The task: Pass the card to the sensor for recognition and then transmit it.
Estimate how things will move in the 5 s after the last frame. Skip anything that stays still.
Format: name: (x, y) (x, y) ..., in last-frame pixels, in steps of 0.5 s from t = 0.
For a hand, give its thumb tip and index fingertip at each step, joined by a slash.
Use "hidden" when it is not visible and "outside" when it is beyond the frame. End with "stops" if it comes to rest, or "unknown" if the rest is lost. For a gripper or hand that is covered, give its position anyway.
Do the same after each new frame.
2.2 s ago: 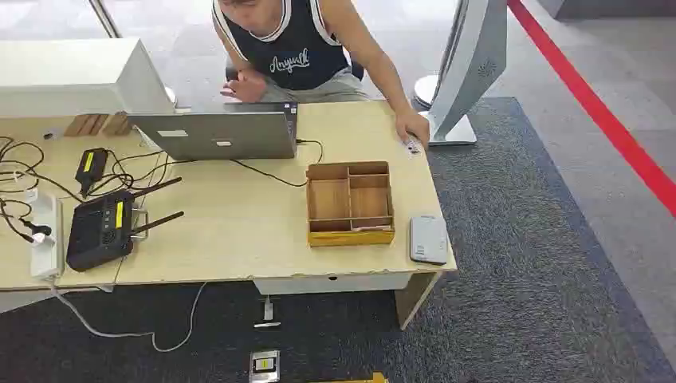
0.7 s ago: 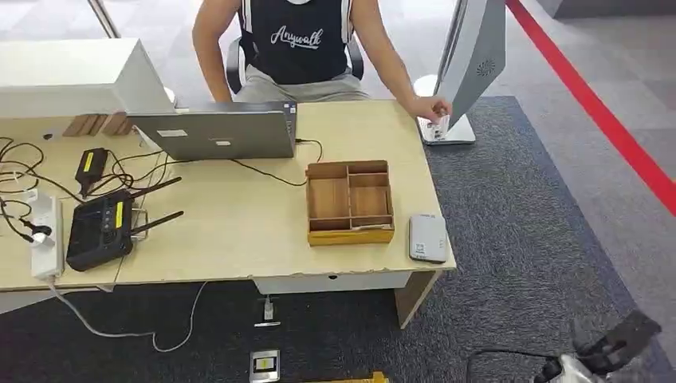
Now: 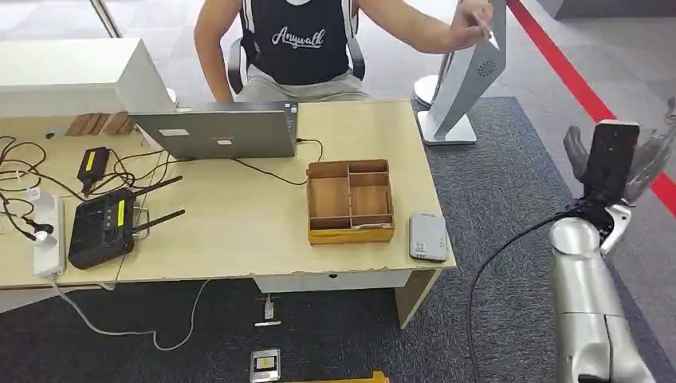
white card: (489, 36) (463, 48) (441, 104) (435, 100) (434, 113) (441, 159) (449, 205) (445, 223) (443, 232) (446, 234) (456, 218)
robot hand: (573, 128)/(672, 100) (465, 87)/(515, 6) (425, 103)/(457, 44) (434, 108)/(438, 88) (426, 121)/(427, 102) (434, 166)/(436, 147) (443, 211)/(445, 193) (442, 231)/(444, 215) (440, 240)/(442, 227) (443, 242)/(443, 229) (452, 227)/(452, 213)
human hand on the right: (484, 33)/(489, 25) (448, 41)/(458, 37) (430, 89)/(440, 90) (426, 90)/(437, 88) (408, 117)/(418, 117) (403, 132)/(413, 131) (398, 147)/(408, 144) (397, 150)/(407, 147) (396, 150)/(407, 147) (395, 151)/(407, 147) (396, 145)/(407, 143)

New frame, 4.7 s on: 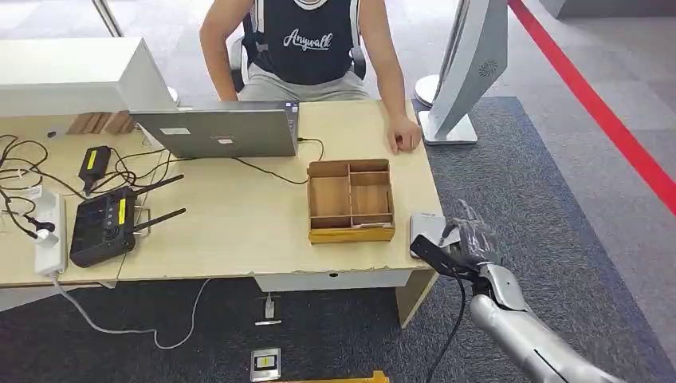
white card: (447, 235) (463, 207) (478, 179) (486, 148) (488, 115) (418, 83) hidden hidden hidden hidden (397, 131)
robot hand: (444, 243)/(444, 231) (458, 217)/(457, 202) (472, 190)/(470, 173) (478, 160)/(475, 144) (480, 128)/(474, 114) (416, 97)/(407, 82) (389, 98)/(380, 79) (382, 104)/(376, 81) (389, 116)/(383, 60) (396, 89)/(434, 38) (486, 178)/(504, 116)
human hand on the right: (395, 151)/(407, 147) (397, 142)/(408, 141) (399, 132)/(408, 135) (405, 116)/(415, 122) (414, 96)/(425, 105) (397, 78)/(406, 78) (376, 85)/(388, 84) (370, 89)/(382, 89) (392, 112)/(404, 112) (391, 122)/(408, 127) (392, 126)/(418, 141)

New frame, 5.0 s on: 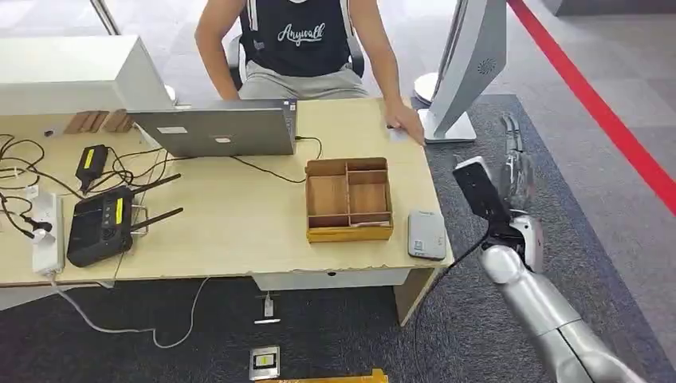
robot hand: (486, 178)/(504, 116) (432, 195)/(450, 132) (392, 216)/(401, 153) (372, 233)/(370, 170) (367, 239)/(361, 179) (360, 242)/(344, 187) (357, 244)/(340, 191) (359, 248)/(341, 197) (368, 236)/(359, 182) (379, 226)/(377, 168) (389, 221)/(390, 161)

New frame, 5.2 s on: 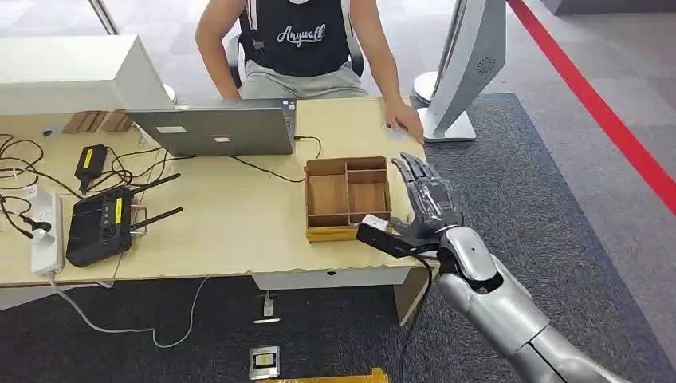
robot hand: (392, 220)/(394, 160) (389, 224)/(388, 164) (366, 249)/(355, 189) (358, 258)/(346, 201) (356, 260)/(344, 204) (361, 240)/(351, 182) (361, 239)/(353, 183) (362, 242)/(354, 186) (364, 244)/(356, 188) (367, 247)/(359, 191) (368, 247)/(361, 195)

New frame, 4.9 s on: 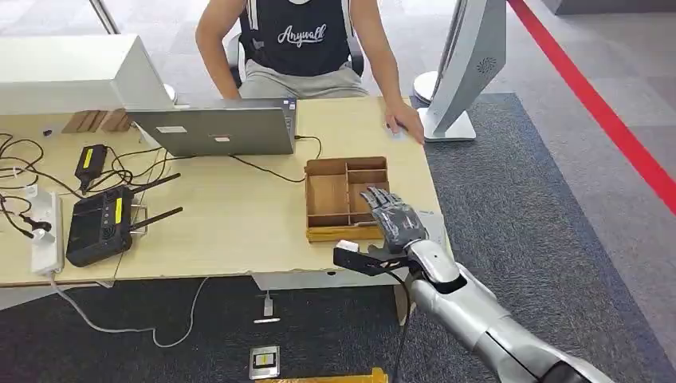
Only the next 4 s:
robot hand: (369, 249)/(361, 193) (367, 241)/(359, 206) (366, 231)/(359, 219) (367, 227)/(361, 225) (368, 227)/(361, 225) (368, 227)/(361, 225) (363, 179)/(357, 175) (352, 140)/(343, 138) (354, 116)/(346, 116)
human hand on the right: (394, 130)/(420, 142) (394, 130)/(420, 142) (394, 130)/(420, 142) (394, 130)/(420, 142) (394, 130)/(420, 142) (394, 130)/(419, 142) (392, 127)/(419, 141) (357, 71)/(375, 81) (337, 93)/(356, 90)

